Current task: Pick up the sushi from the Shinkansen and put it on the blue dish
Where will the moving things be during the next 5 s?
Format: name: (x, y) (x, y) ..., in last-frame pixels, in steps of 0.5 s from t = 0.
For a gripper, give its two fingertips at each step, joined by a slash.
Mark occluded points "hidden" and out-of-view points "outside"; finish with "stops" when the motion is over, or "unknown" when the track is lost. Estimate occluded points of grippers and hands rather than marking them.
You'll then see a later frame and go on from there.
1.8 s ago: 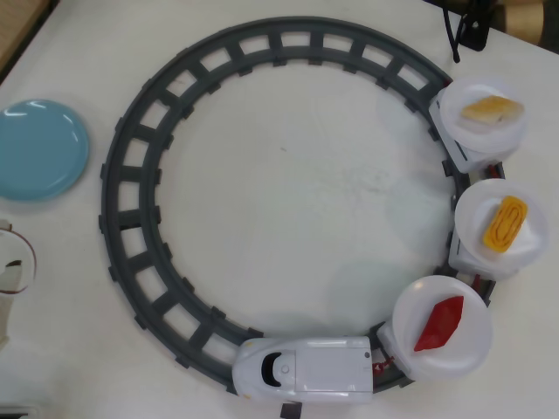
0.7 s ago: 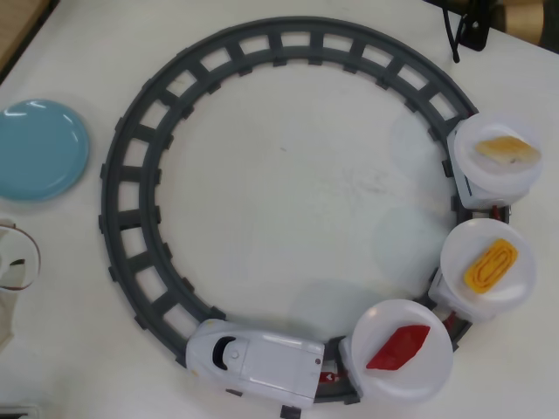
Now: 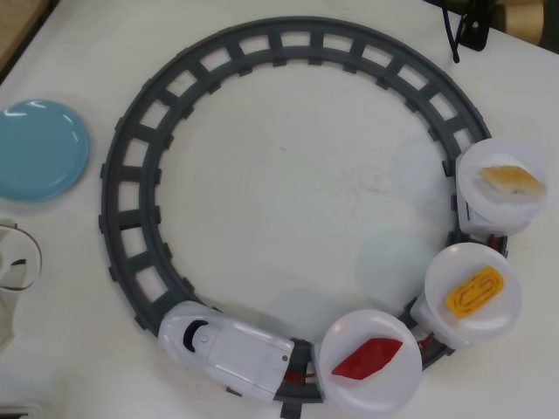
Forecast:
red tuna sushi: (368, 359) (344, 363) (321, 364) (298, 363) (275, 359) (252, 354) (233, 345) (213, 336) (194, 324) (176, 311) (158, 300)
yellow egg sushi: (475, 292) (460, 308) (445, 323) (427, 336) (407, 347) (387, 355) (364, 361) (341, 365) (318, 366) (295, 365) (270, 361)
pale yellow and white sushi: (512, 182) (513, 203) (511, 223) (505, 243) (498, 263) (488, 282) (476, 299) (463, 316) (447, 331) (429, 344) (409, 355)
white toy Shinkansen train: (227, 351) (207, 340) (190, 327) (175, 312) (162, 295) (150, 278) (141, 260) (134, 241) (130, 222) (127, 203) (127, 184)
white robot gripper: (13, 223)/(24, 264) (14, 224)/(24, 266) (44, 205)/(50, 264) (91, 198)/(92, 264) (138, 222)/(125, 284) (184, 264)/(153, 317) (190, 273)/(159, 322) (194, 280)/(164, 326) (194, 285)/(164, 328) (179, 288)/(158, 322) (159, 286)/(145, 310)

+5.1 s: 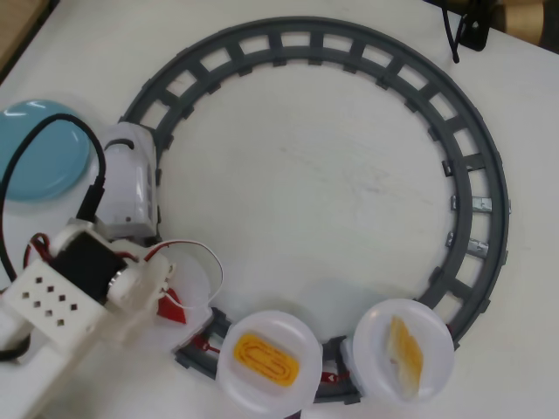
red tuna sushi: (154, 301) (147, 294) (114, 250) (67, 208) (30, 150) (23, 150) (21, 149) (25, 158) (24, 152) (24, 160) (24, 158)
yellow egg sushi: (266, 360) (244, 352) (223, 343) (204, 331) (184, 318) (168, 302) (153, 285) (140, 267) (129, 247) (123, 227) (118, 208)
pale yellow and white sushi: (405, 357) (383, 364) (360, 371) (337, 374) (312, 375) (286, 373) (262, 368) (238, 360) (216, 349) (196, 338) (177, 324)
white toy Shinkansen train: (127, 180) (127, 164) (130, 147) (134, 131) (141, 115) (151, 100) (162, 87) (176, 74) (190, 63) (204, 53) (221, 45)
white robot gripper: (155, 286)/(141, 311) (148, 279)/(135, 304) (108, 234)/(102, 264) (56, 193)/(55, 223) (19, 134)/(22, 164) (16, 137)/(21, 164) (15, 136)/(20, 163) (20, 143)/(25, 173) (10, 130)/(24, 166) (8, 124)/(20, 170) (0, 106)/(6, 168)

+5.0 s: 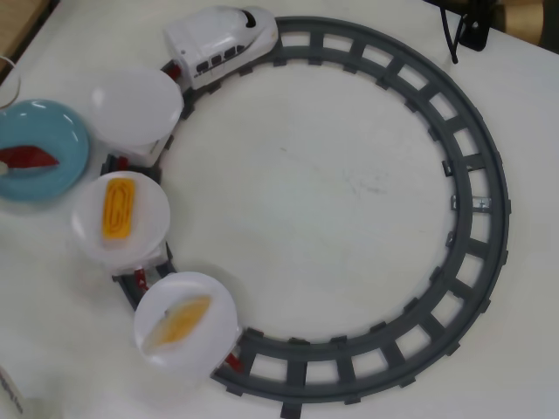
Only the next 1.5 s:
yellow egg sushi: (118, 208) (115, 186) (116, 166) (117, 151)
pale yellow and white sushi: (177, 324) (160, 306) (146, 287) (137, 273)
white toy Shinkansen train: (221, 45) (239, 38) (258, 32) (272, 29)
white robot gripper: (0, 106)/(6, 168) (37, 113)/(40, 199) (41, 176)/(45, 253) (43, 194)/(51, 264)

